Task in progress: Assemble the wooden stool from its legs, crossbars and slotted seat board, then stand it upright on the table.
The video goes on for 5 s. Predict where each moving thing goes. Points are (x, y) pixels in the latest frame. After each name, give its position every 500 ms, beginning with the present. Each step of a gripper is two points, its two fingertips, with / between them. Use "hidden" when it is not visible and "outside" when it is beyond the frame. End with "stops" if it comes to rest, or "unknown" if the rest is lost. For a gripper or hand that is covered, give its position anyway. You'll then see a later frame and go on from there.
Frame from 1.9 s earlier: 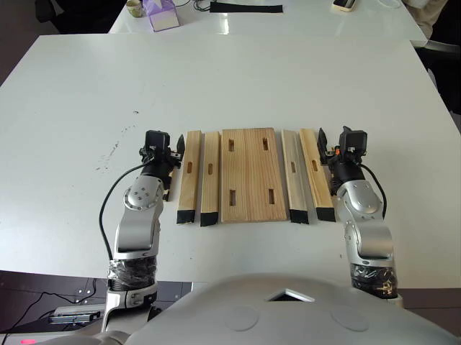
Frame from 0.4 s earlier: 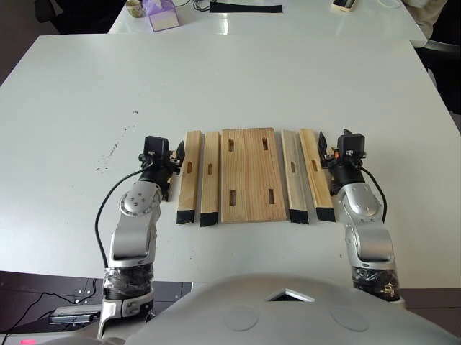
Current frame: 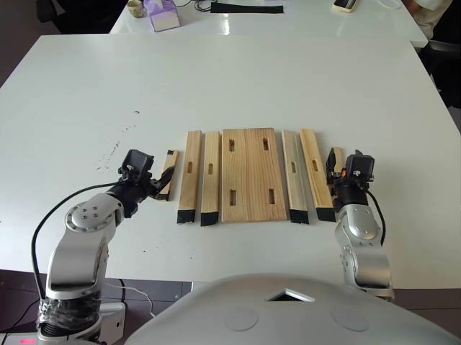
short wooden crossbar: (167, 175) (165, 175) (164, 175) (158, 167) (207, 58) (285, 130) (280, 140) (282, 152) (282, 155) (283, 149) (322, 141)
left gripper: (150, 160)/(175, 166) (153, 178)/(174, 185) (154, 178)/(170, 183) (148, 172)/(161, 176) (193, 76)/(208, 83) (266, 141)/(273, 162) (264, 149)/(269, 167) (265, 158)/(271, 176) (264, 159)/(269, 178) (265, 152)/(269, 170) (249, 136)/(258, 152)
right gripper: (332, 147)/(357, 149) (337, 146)/(362, 148) (335, 145)/(360, 147) (341, 139)/(367, 141) (323, 100)/(340, 92) (292, 137)/(303, 104) (286, 150)/(294, 119) (272, 162)/(273, 130) (267, 161)/(266, 134) (269, 156)/(270, 136) (308, 147)/(311, 131)

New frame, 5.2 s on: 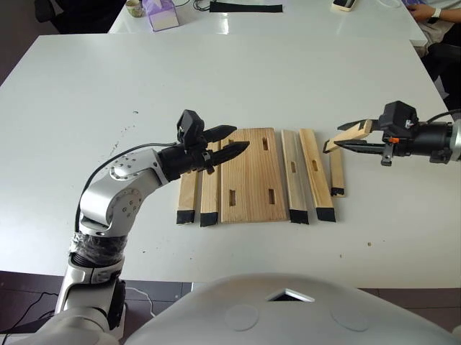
short wooden crossbar: (347, 137) (335, 152) (332, 159) (322, 149) (313, 150) (308, 151) (315, 155) (316, 156) (313, 155) stops
pale slotted wooden leg: (294, 176) (294, 176) (294, 176) (284, 172) stops
slotted wooden leg: (316, 175) (316, 175) (317, 179) (306, 170) (304, 170) (301, 172) (304, 175) stops
left gripper: (237, 128)/(250, 142) (244, 130)/(258, 145) (248, 133)/(261, 148) (255, 137)/(267, 152) (261, 141)/(272, 157) (261, 142)/(274, 158) (260, 140)/(273, 156) (260, 139)/(272, 156) (261, 137)/(274, 154) (259, 144)/(271, 162) (250, 146)/(262, 163)
right gripper: (333, 142)/(337, 128) (323, 157)/(325, 144) (321, 165)/(322, 152) (310, 152)/(313, 141) (301, 154)/(302, 142) (298, 168)/(304, 149) (308, 154)/(317, 133) (300, 137)/(310, 112) (284, 124)/(293, 106) (274, 122)/(284, 106) (288, 164)/(296, 147)

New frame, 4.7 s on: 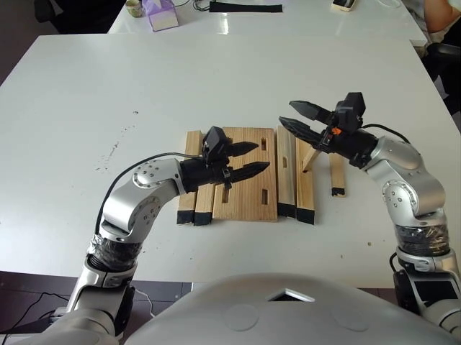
short wooden crossbar: (313, 155) (310, 155) (313, 148) (319, 144) (317, 144) (316, 144) (317, 142) (330, 111) (345, 72) (360, 34) (351, 55)
slotted wooden leg: (304, 176) (303, 176) (307, 169) (310, 166) (310, 165) (310, 165) (311, 164) (299, 140) (285, 111) (270, 83) (260, 101)
left gripper: (259, 145)/(270, 163) (245, 147)/(257, 162) (246, 148)/(259, 163) (244, 151)/(257, 166) (240, 150)/(254, 164) (240, 149)/(254, 164) (241, 148)/(254, 162) (250, 133)/(263, 155) (260, 115)/(273, 147) (270, 98)/(283, 139) (272, 90)/(282, 123)
right gripper: (279, 118)/(289, 103) (295, 194)/(300, 177) (300, 190)/(306, 175) (313, 177)/(323, 160) (312, 172)/(331, 162) (306, 180)/(326, 173) (309, 181)/(327, 175) (312, 170)/(328, 158) (315, 157)/(328, 137) (317, 144)/(328, 116) (309, 159)/(318, 131)

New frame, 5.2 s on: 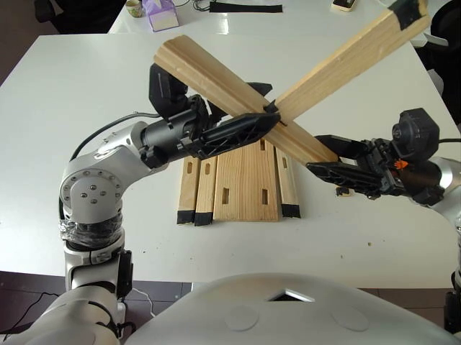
short wooden crossbar: (348, 63) (346, 69) (318, 63) (268, 137) (244, 166) (237, 165) (236, 170) (239, 172) (241, 169) (242, 180) (255, 173)
slotted wooden seat board: (246, 174) (246, 174) (246, 174) (246, 174) (245, 173) (243, 172) (243, 172) (243, 172) (243, 172) (242, 173) (252, 166)
slotted wooden leg: (256, 108) (251, 113) (244, 109) (211, 151) (193, 166) (186, 164) (186, 167) (189, 166) (191, 163) (193, 175) (209, 168)
left gripper: (272, 87)/(281, 116) (278, 106)/(282, 129) (264, 96)/(270, 115) (229, 142)/(232, 164) (212, 159)/(213, 182) (205, 157)/(206, 180) (205, 160)/(205, 183) (209, 160)/(208, 183) (211, 157)/(211, 180) (214, 167)/(212, 190) (227, 161)/(226, 183)
right gripper: (306, 165)/(314, 137) (303, 172)/(309, 143) (298, 175)/(308, 142) (311, 173)/(320, 151) (314, 174)/(324, 157) (310, 178)/(321, 161) (308, 180)/(319, 162) (309, 179)/(320, 161) (308, 179)/(319, 161) stops

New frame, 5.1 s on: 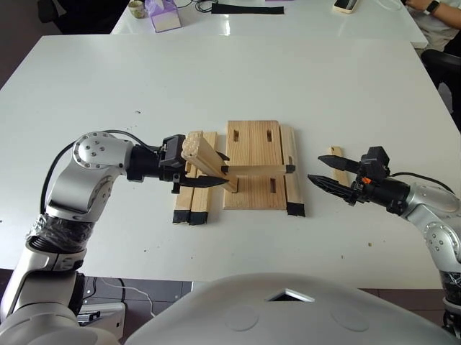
short wooden crossbar: (259, 170) (262, 165) (256, 158) (254, 162) stops
slotted wooden leg: (187, 177) (187, 177) (187, 177) (180, 171) (171, 158) hidden (306, 63) (310, 100) (311, 115) (310, 115) (382, 47)
slotted wooden leg: (212, 165) (217, 162) (211, 151) (210, 157) (211, 153) (209, 157) stops
left gripper: (230, 159)/(229, 180) (223, 157)/(225, 182) (178, 175)/(193, 189) (164, 183)/(181, 193) (158, 170)/(174, 173) (107, 6)/(126, 6) (236, 88)/(253, 133) (243, 112)/(254, 152) (246, 123)/(254, 161) (246, 123)/(251, 159) outside
right gripper: (308, 175)/(318, 157) (307, 180)/(318, 162) (321, 193)/(337, 178) (318, 190)/(334, 175) (321, 183)/(336, 167) (362, 128)/(381, 114) (328, 127)/(332, 73) (306, 142)/(325, 91) (290, 142)/(290, 95) (290, 137)/(290, 96) (365, 61)/(375, 34)

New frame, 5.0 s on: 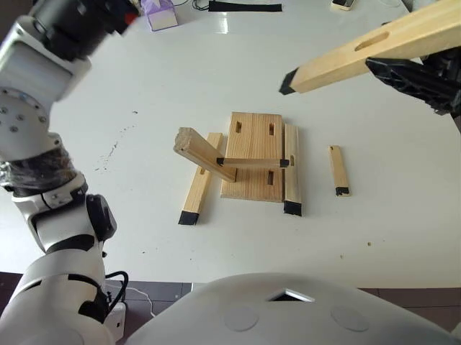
short wooden crossbar: (254, 162) (254, 162) (252, 165) (250, 167) (252, 170) (258, 174) (258, 176) (258, 176) (256, 173) (254, 169) (254, 164)
slotted wooden leg: (382, 47) (325, 143) (320, 153) (315, 163) (316, 168) (314, 170) (310, 170) (310, 170) (308, 169) (303, 165) (300, 157)
slotted wooden seat board: (255, 157) (255, 157) (255, 158) (255, 160) (256, 162) (256, 165) (254, 166) (254, 166) (252, 165) (250, 162) (249, 159)
slotted wooden leg: (207, 157) (209, 157) (206, 157) (204, 158) (206, 161) (211, 169) (210, 174) (210, 173) (209, 170) (208, 166) (210, 161)
left gripper: outside (187, 121)/(193, 145) (195, 129)/(199, 156) (203, 138)/(204, 166) (209, 143)/(209, 173) (214, 145)/(212, 177) (210, 142)/(209, 171) (198, 137)/(207, 166) (213, 153)/(218, 186) (225, 151)/(229, 181) (230, 148)/(235, 176)
right gripper: (365, 61)/(375, 34) (311, 155)/(317, 133) (305, 167)/(309, 144) (300, 179)/(302, 155) (301, 185)/(302, 160) (300, 186)/(301, 161) (296, 186)/(297, 162) (296, 186)/(297, 162) (294, 185)/(295, 161) (291, 181)/(291, 158) (288, 174)/(288, 151)

